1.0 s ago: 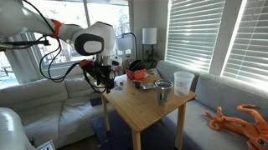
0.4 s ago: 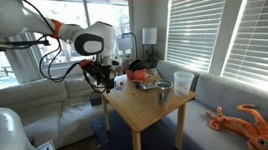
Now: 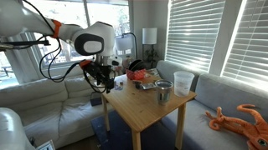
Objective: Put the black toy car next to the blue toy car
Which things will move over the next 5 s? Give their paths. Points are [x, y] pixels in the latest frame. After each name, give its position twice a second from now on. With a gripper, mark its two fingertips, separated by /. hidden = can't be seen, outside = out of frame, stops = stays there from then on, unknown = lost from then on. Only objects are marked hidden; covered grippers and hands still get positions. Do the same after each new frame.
gripper: [108, 93]/[100, 85] [108, 93]/[100, 85] [108, 93]/[100, 85] [108, 93]/[100, 85] [108, 93]/[100, 85] [112, 84]/[105, 77] [110, 79]/[104, 73] [110, 78]/[104, 72] [109, 80]/[107, 74] [106, 82]/[106, 76] [108, 82]/[107, 77]

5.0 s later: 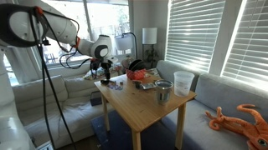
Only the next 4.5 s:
black toy car: [105, 82] [103, 83] [102, 83] [108, 80] [115, 79] [123, 80] [125, 79] [129, 78] [133, 79] [137, 80]
gripper: [108, 82]/[107, 77] [105, 83]/[104, 80] [104, 83]/[104, 83] [108, 81]/[108, 80] [118, 81]/[119, 79] [126, 82]/[126, 81] [128, 82]/[129, 81] [132, 80]/[133, 78] [133, 81]/[135, 80] [138, 81]/[139, 79]

